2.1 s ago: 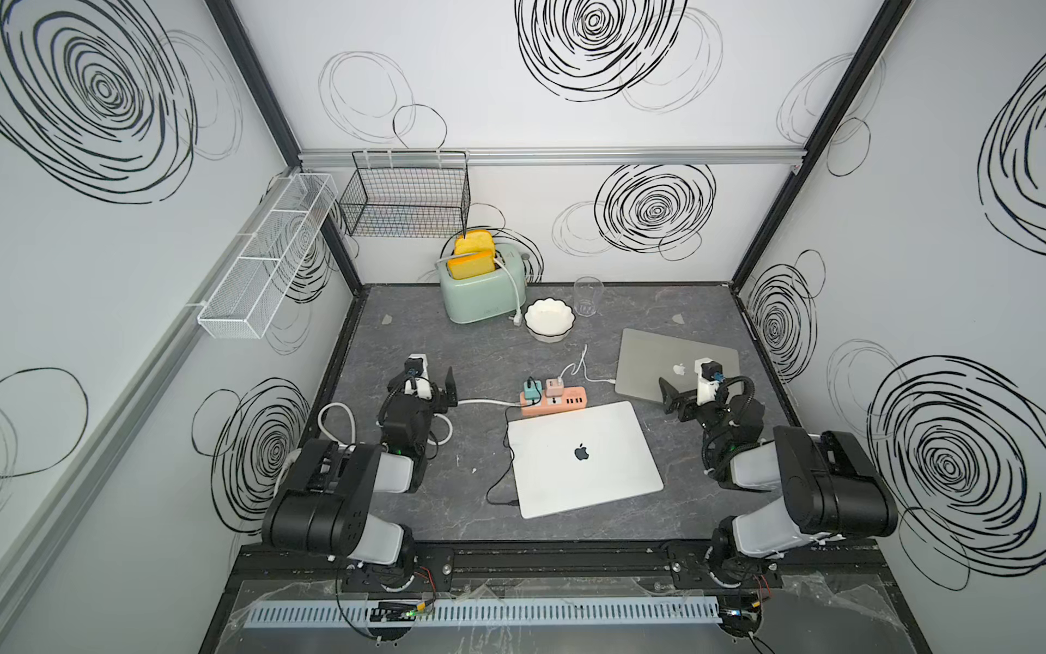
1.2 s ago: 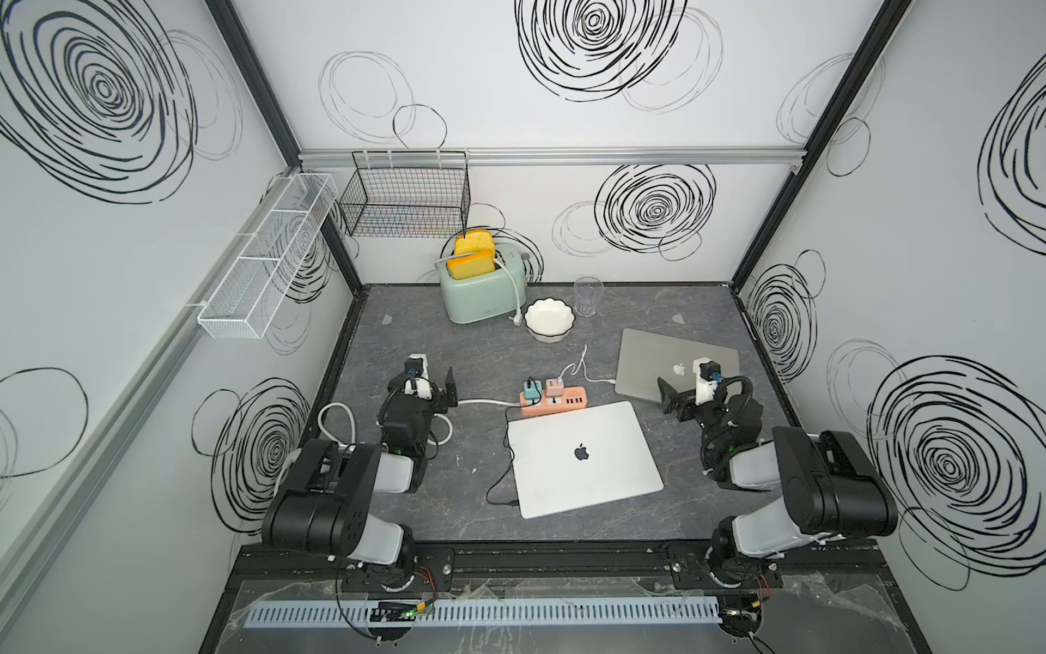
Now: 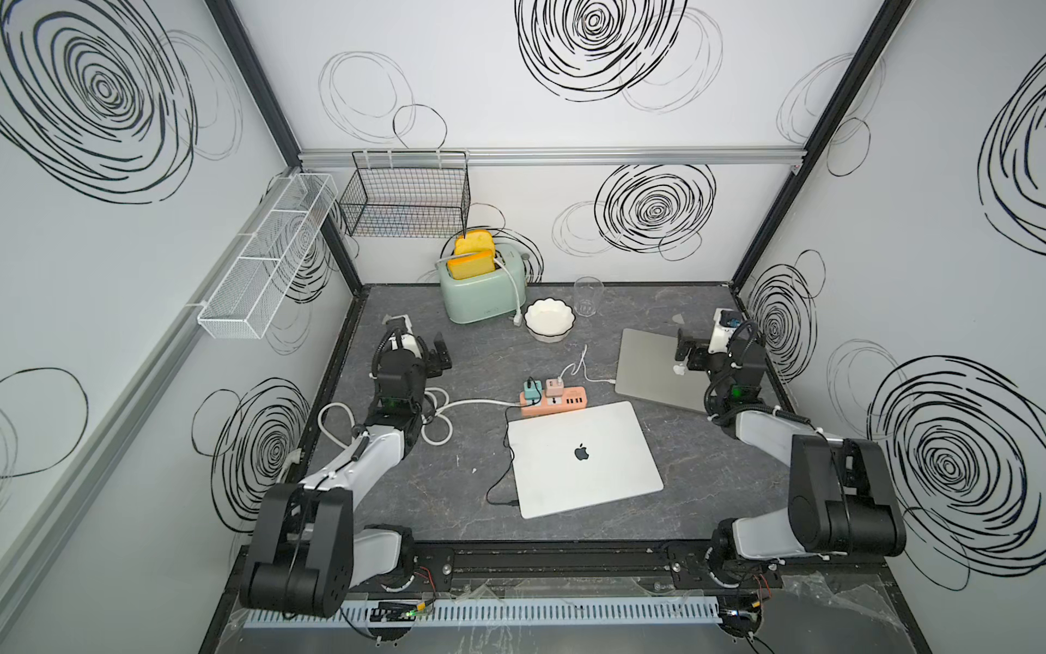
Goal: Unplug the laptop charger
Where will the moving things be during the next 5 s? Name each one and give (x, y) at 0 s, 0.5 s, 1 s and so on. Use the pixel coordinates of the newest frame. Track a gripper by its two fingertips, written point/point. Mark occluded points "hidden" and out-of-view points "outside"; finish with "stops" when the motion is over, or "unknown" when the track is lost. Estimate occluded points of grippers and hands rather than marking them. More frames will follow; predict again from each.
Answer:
robot's left gripper: (399, 343)/(439, 335) (524, 328)/(565, 334) (602, 369)/(638, 372) (599, 371)/(633, 371) (580, 371)/(609, 371) (579, 374)/(601, 373) (589, 377)/(597, 376) (586, 374)/(588, 374) (577, 370)/(588, 370) (586, 373)/(607, 372) (584, 381)/(607, 379)
robot's right gripper: (679, 331)/(719, 334) (649, 317)/(685, 325) (645, 360)/(680, 371) (641, 368)/(673, 380) (639, 366)/(671, 379) (624, 366)/(655, 376) (624, 369)/(654, 379) (623, 371)/(652, 382) (622, 372)/(652, 383) (623, 345)/(655, 352) (608, 352)/(639, 354)

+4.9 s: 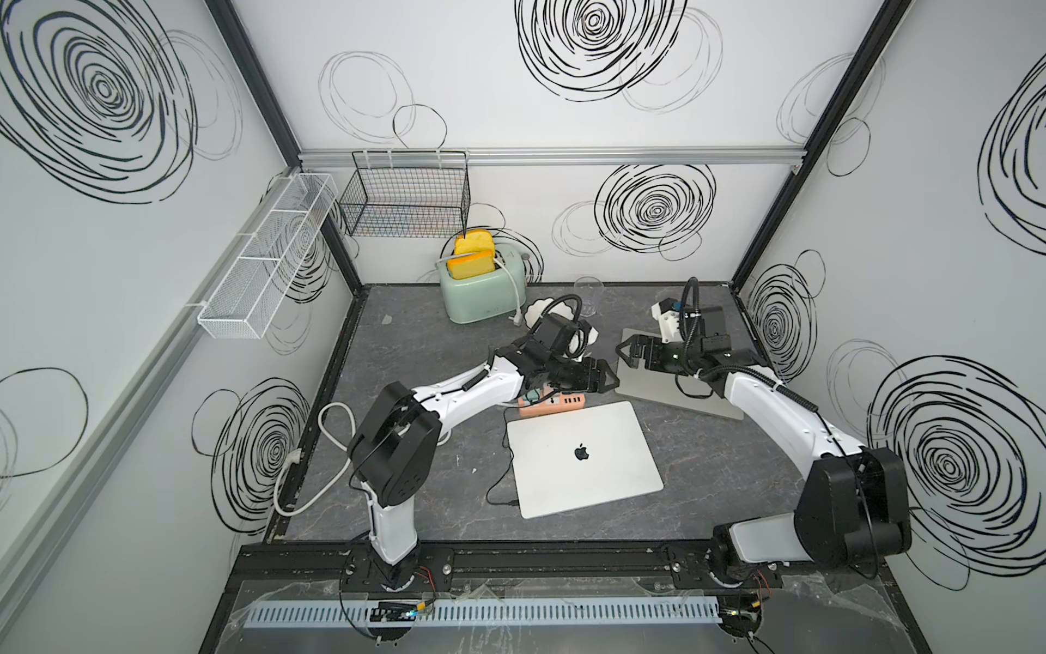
white charging cable: hidden hidden hidden hidden hidden hidden (577, 366) (582, 366) (583, 366) (590, 377) (594, 381)
robot's left gripper: (595, 384)/(619, 382) (518, 359)/(540, 356) (515, 375)/(536, 373) (531, 381)/(551, 380) (532, 381)/(552, 381) (532, 381)/(552, 381) (532, 381)/(552, 380) (532, 379)/(554, 377) (527, 373)/(550, 370) (511, 366)/(534, 361) (501, 398)/(523, 392)
robot's right gripper: (616, 350)/(647, 354) (551, 367)/(577, 359) (546, 382)/(561, 376) (551, 379)/(558, 377) (554, 376)/(556, 375) (554, 375)/(555, 374) (562, 352)/(563, 351) (597, 363)/(599, 363) (591, 373)/(600, 373) (575, 369)/(594, 367) (549, 374)/(567, 370)

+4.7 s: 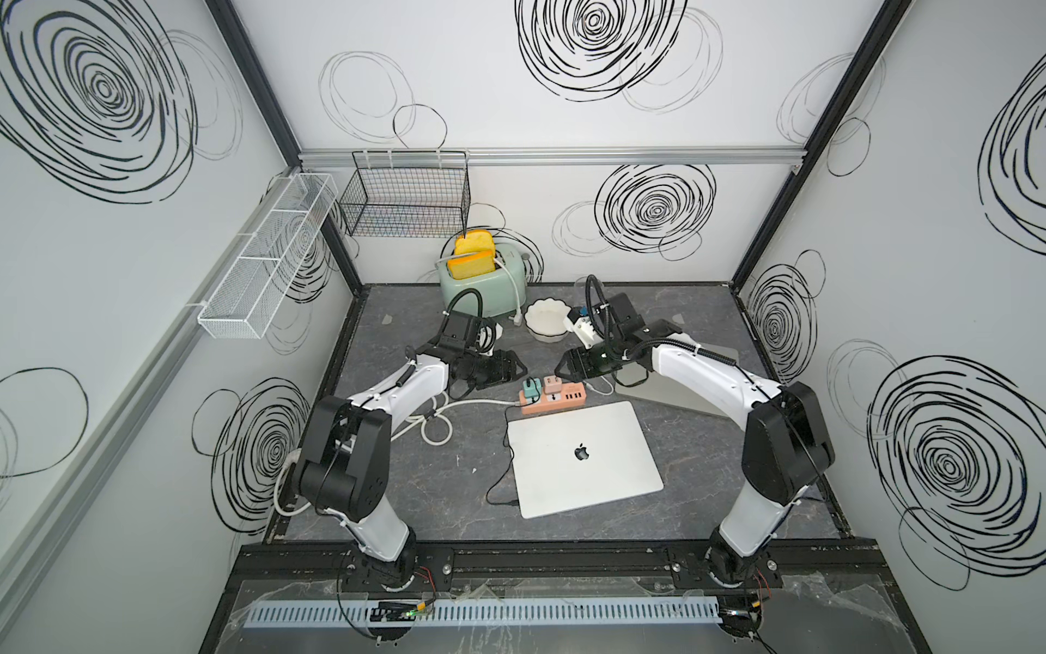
robot's left gripper: (505, 377)/(527, 372) (504, 397)/(525, 391) (510, 391)/(529, 384) (510, 393)/(529, 386) (508, 404)/(526, 397) (512, 388)/(532, 386) (520, 381)/(535, 384) stops
robot's right gripper: (557, 373)/(575, 368) (548, 382)/(565, 377) (545, 385)/(562, 382) (543, 380)/(558, 377) stops

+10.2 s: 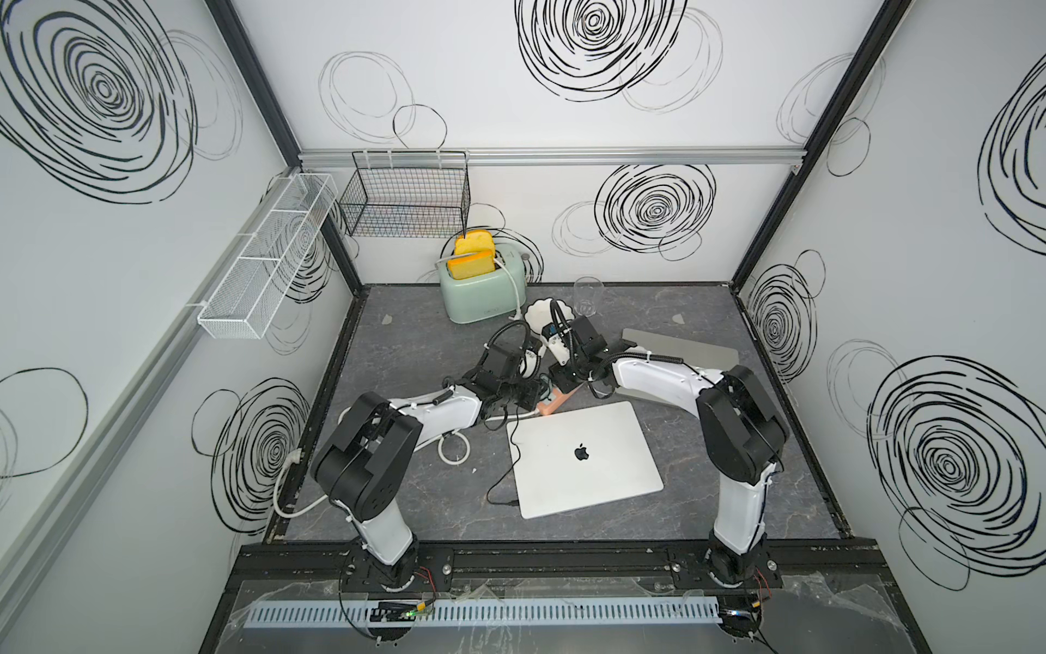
robot's left gripper: (537, 384)/(547, 388) (539, 383)/(548, 387) (539, 384)/(548, 388) (539, 384)/(548, 388) (535, 382)/(544, 386) (531, 384)/(545, 391) (514, 372)/(535, 378) (470, 432)/(491, 426) (482, 477)/(501, 471) (489, 505)/(501, 502) (494, 496)/(496, 495)
robot's right gripper: (550, 378)/(562, 371) (553, 375)/(566, 370) (546, 366)/(558, 360) (568, 350)/(581, 347) (590, 372)/(603, 371) (590, 372)/(606, 371) (580, 357)/(603, 354) (557, 435)/(576, 423) (544, 459)/(563, 441) (541, 459)/(561, 440) (547, 466)/(568, 447)

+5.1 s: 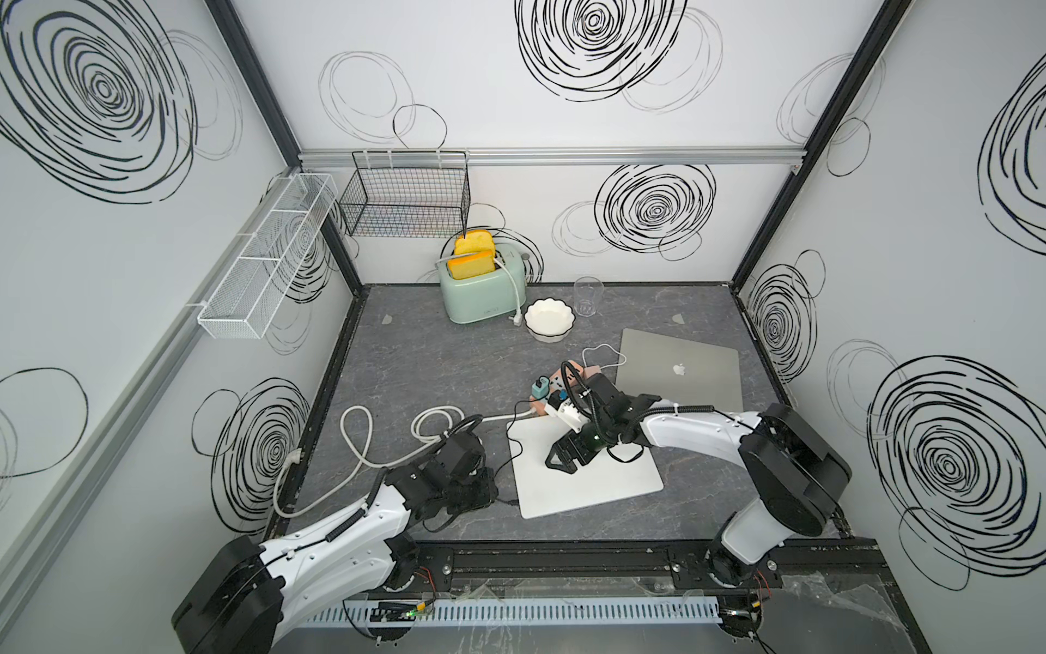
robot's left gripper: (494, 492)/(496, 491) (481, 482)/(489, 480) (489, 428)/(512, 424) (505, 385)/(528, 382) (509, 381)/(536, 378) (528, 379)/(548, 379) (535, 374)/(552, 376) (541, 371)/(545, 372) stops
robot's right gripper: (548, 465)/(569, 446) (553, 456)/(575, 439) (569, 376)/(595, 371) (559, 362)/(582, 362) (541, 379)/(564, 378) stops

